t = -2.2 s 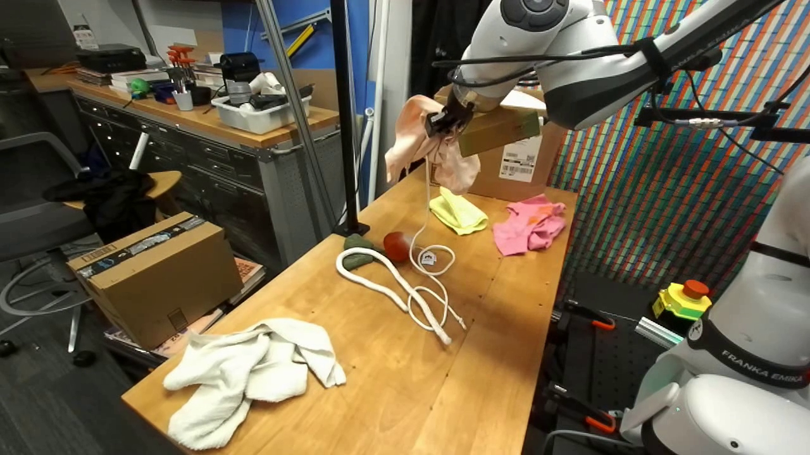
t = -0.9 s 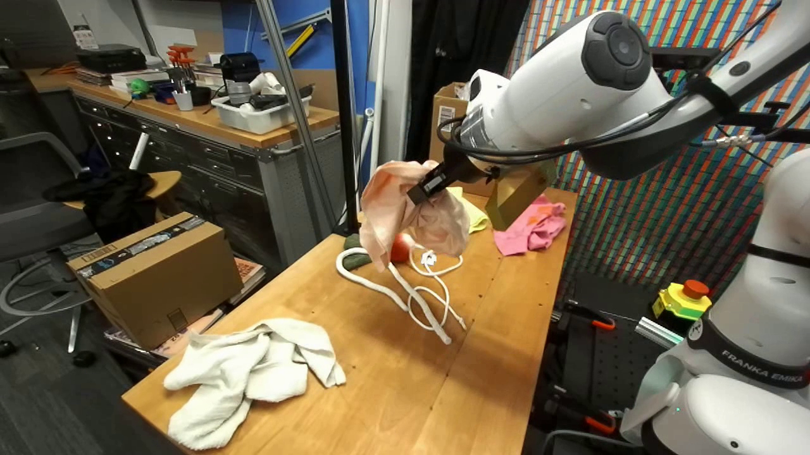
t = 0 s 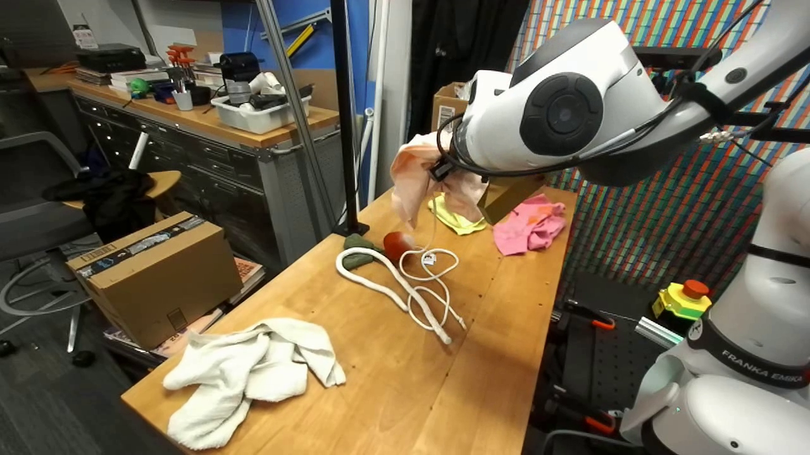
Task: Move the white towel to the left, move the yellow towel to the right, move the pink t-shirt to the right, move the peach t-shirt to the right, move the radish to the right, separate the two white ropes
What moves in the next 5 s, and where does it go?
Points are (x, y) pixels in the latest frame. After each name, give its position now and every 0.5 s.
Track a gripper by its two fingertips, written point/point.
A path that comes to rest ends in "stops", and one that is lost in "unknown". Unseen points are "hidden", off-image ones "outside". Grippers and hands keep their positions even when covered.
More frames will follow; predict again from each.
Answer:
peach t-shirt: (434, 179) (419, 239) (425, 309) (428, 388) (413, 421) (404, 432) stops
gripper: (448, 156)/(445, 159) (428, 206)/(425, 210) (427, 265)/(427, 270) (436, 352)/(437, 358) outside (397, 373)/(407, 404) (405, 318)/(422, 375) (400, 253)/(404, 304) (408, 218)/(404, 264) (405, 193)/(397, 235) (398, 167)/(392, 205)

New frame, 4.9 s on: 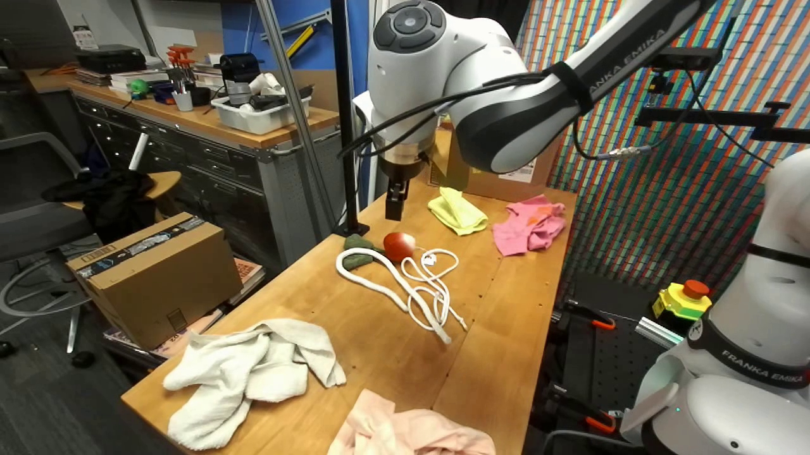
gripper: (402, 175)/(395, 214) (385, 160)/(381, 195) (380, 173)/(375, 203) (390, 188)/(382, 213) (395, 203)/(388, 225) (400, 217)/(393, 237) (400, 224)/(392, 244) (402, 231)/(393, 249) (404, 241)/(398, 255) (402, 246)/(400, 250) (405, 237)/(403, 241)

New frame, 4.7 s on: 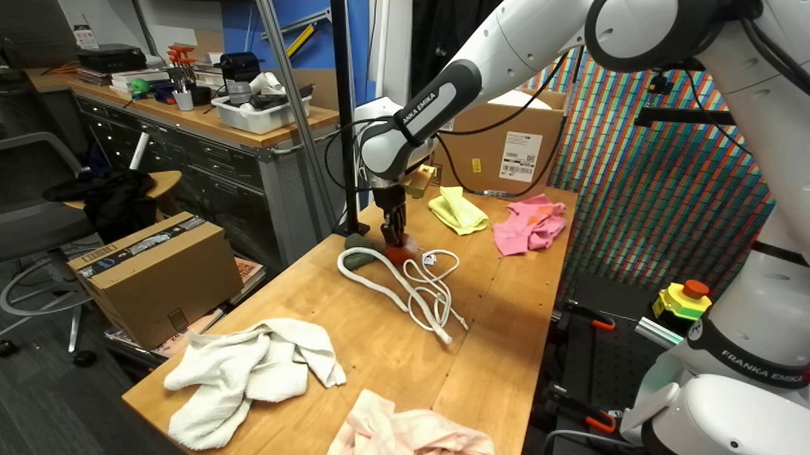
red plush radish with green leaves: (385, 252) (387, 241) (386, 228) (389, 217) (394, 210) stops
gripper: (402, 244)/(401, 248) (406, 229)/(404, 232) (400, 214)/(397, 217) (404, 202)/(401, 206) (409, 194)/(405, 198) (411, 197)/(407, 200) (408, 199)/(404, 202) (410, 198)/(403, 204) (414, 190)/(394, 205) (416, 189)/(393, 208) (429, 209)/(406, 232)

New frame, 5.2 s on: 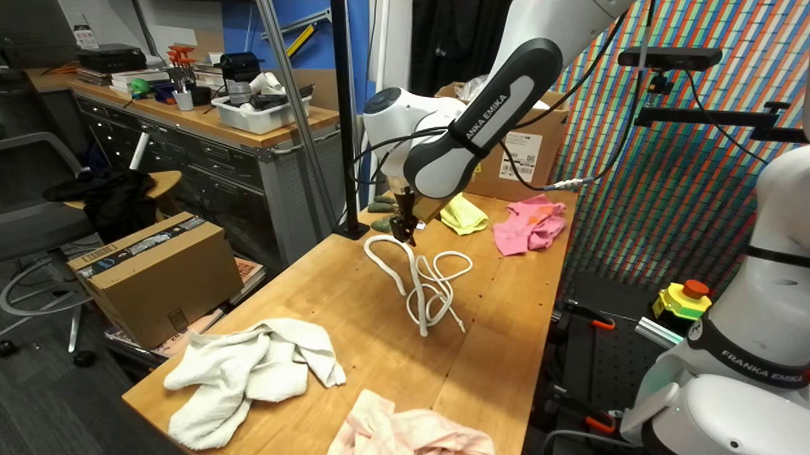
thin white rope: (437, 289) (437, 289) (437, 289) (437, 290) (438, 290) (439, 291) (440, 291) (446, 291) (456, 289) (466, 288) (471, 287)
gripper: (437, 219)/(414, 243) (454, 241)/(430, 267) (452, 261)/(429, 289) (454, 273)/(431, 301) (454, 279)/(430, 305) (459, 286)/(434, 310) (464, 284)/(439, 307) (475, 279)/(449, 300) (496, 291)/(465, 307) (507, 297)/(474, 309) (524, 281)/(492, 294)

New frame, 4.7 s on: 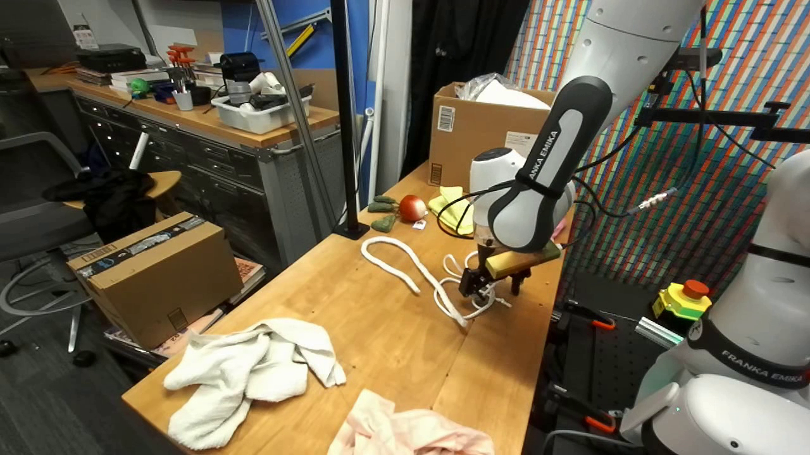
gripper: (514, 292)/(481, 305) (529, 281)/(497, 293) (529, 277)/(498, 291) (514, 265)/(487, 288) (486, 266)/(464, 296) (468, 262)/(447, 290) (476, 277)/(456, 305) (480, 287)/(462, 314) (481, 294)/(466, 323) (482, 299)/(467, 329) (480, 304)/(465, 335)

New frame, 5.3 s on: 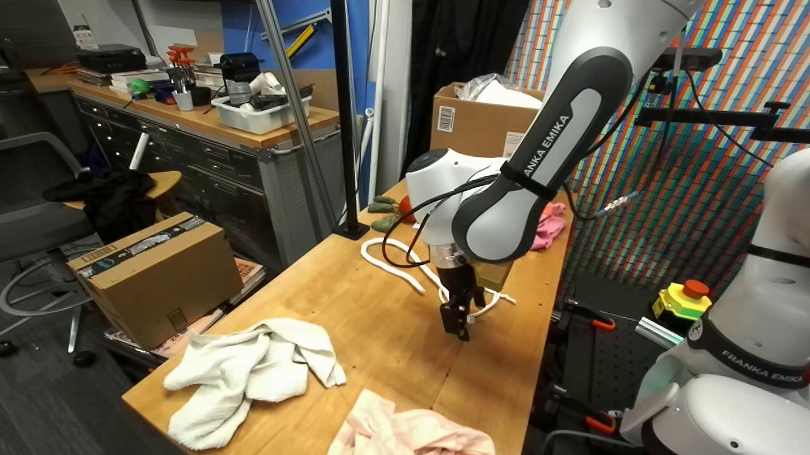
thick white rope: (413, 272) (413, 272) (413, 270) (412, 269) (408, 268) (403, 267) (398, 267) (392, 269) (389, 273) stops
gripper: (480, 305)/(465, 337) (476, 314)/(468, 332) (470, 322)/(470, 323) (467, 318)/(466, 319) (458, 307)/(458, 308) (440, 313)/(440, 314) (421, 312)/(420, 313) (403, 314)/(403, 314) (394, 316)/(388, 324) (412, 294)/(396, 325) (420, 245)/(407, 287)

